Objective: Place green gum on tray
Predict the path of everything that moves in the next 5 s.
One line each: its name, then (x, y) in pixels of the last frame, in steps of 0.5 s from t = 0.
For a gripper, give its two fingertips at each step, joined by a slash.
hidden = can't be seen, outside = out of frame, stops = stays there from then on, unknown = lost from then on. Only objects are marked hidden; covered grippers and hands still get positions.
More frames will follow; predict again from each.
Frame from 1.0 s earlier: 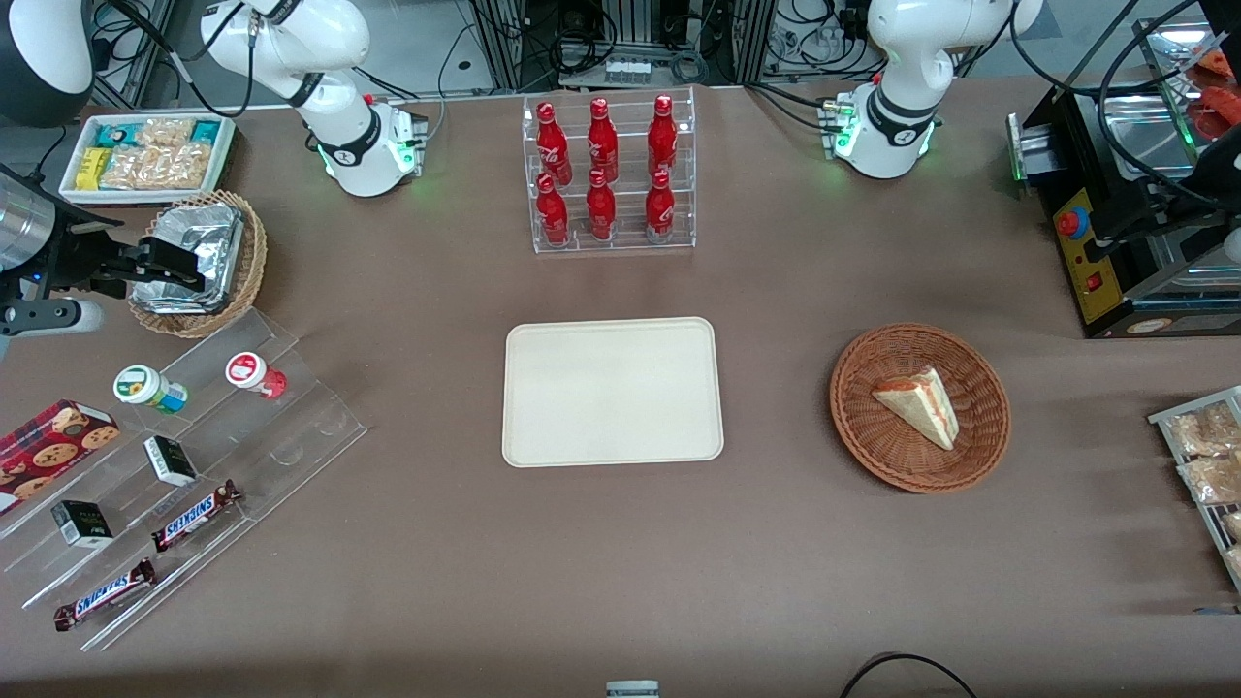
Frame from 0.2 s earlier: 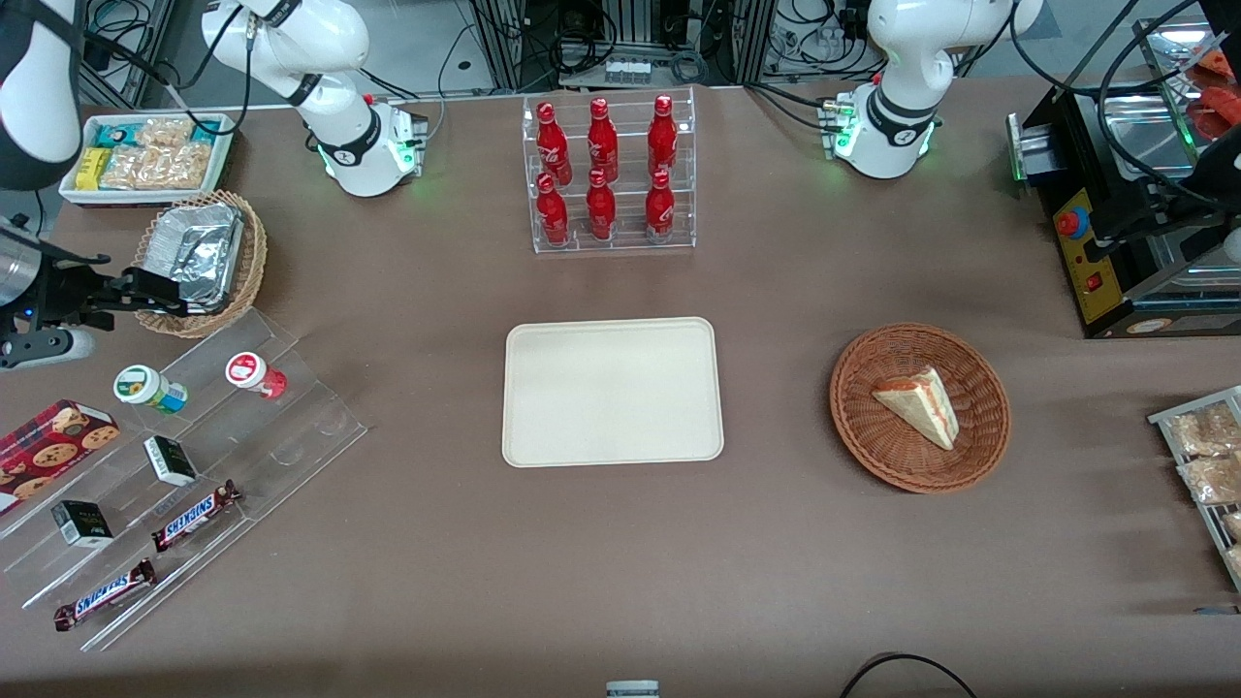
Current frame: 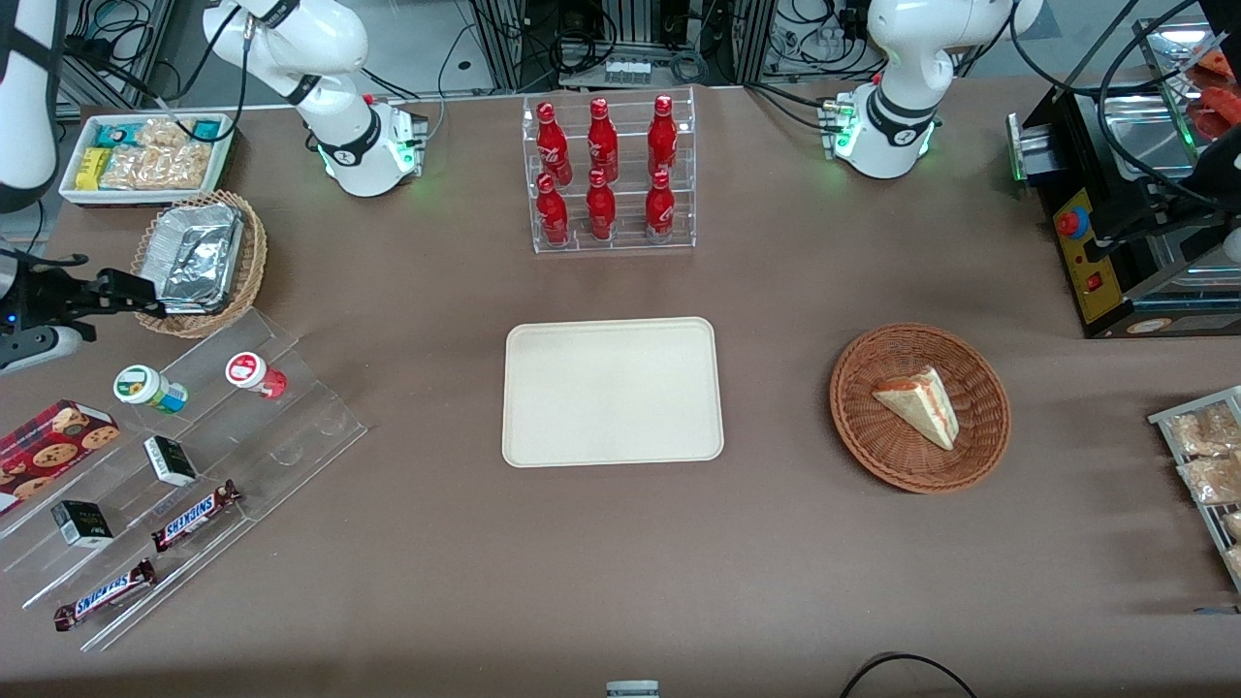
green gum bottle with white lid: (149, 388) (149, 388) (149, 388) (149, 388) (149, 388) (149, 388) (172, 378) (212, 360) (295, 341) (413, 320) (512, 343)
gripper: (100, 333)/(165, 313) (94, 357)/(148, 319) (100, 376)/(152, 333) (101, 391)/(153, 349) (112, 402)/(162, 360) (130, 399)/(161, 374) (123, 387)/(154, 361) (158, 366)/(190, 339) (265, 345)/(300, 325) (389, 314)/(426, 307) (490, 330)/(527, 332)

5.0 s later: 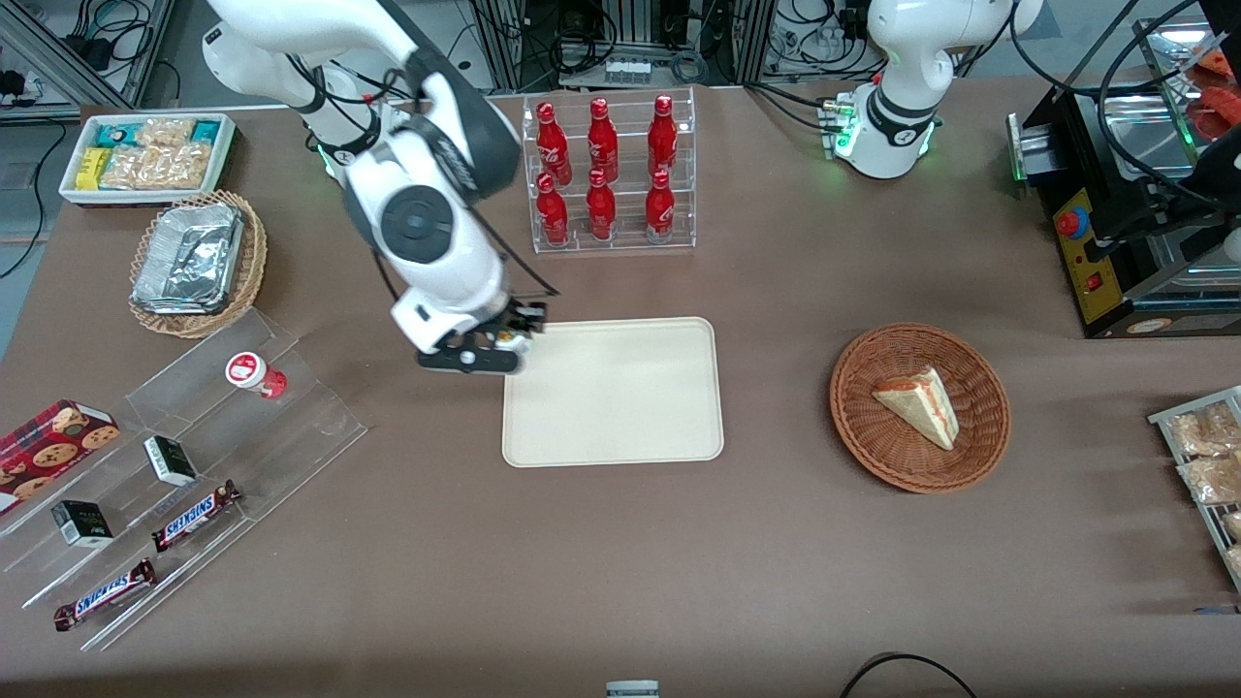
green gum bottle with white lid: (512, 343) hidden hidden hidden hidden hidden hidden (603, 392) stops
gripper: (490, 330)/(527, 332) (553, 356)/(587, 362) (585, 369)/(617, 376) (594, 379)/(625, 386) (589, 385)/(621, 390) (580, 386)/(630, 394) (570, 383)/(623, 390) (519, 366)/(577, 368) (448, 358)/(511, 354) (314, 361)/(380, 357) (223, 357)/(289, 349)

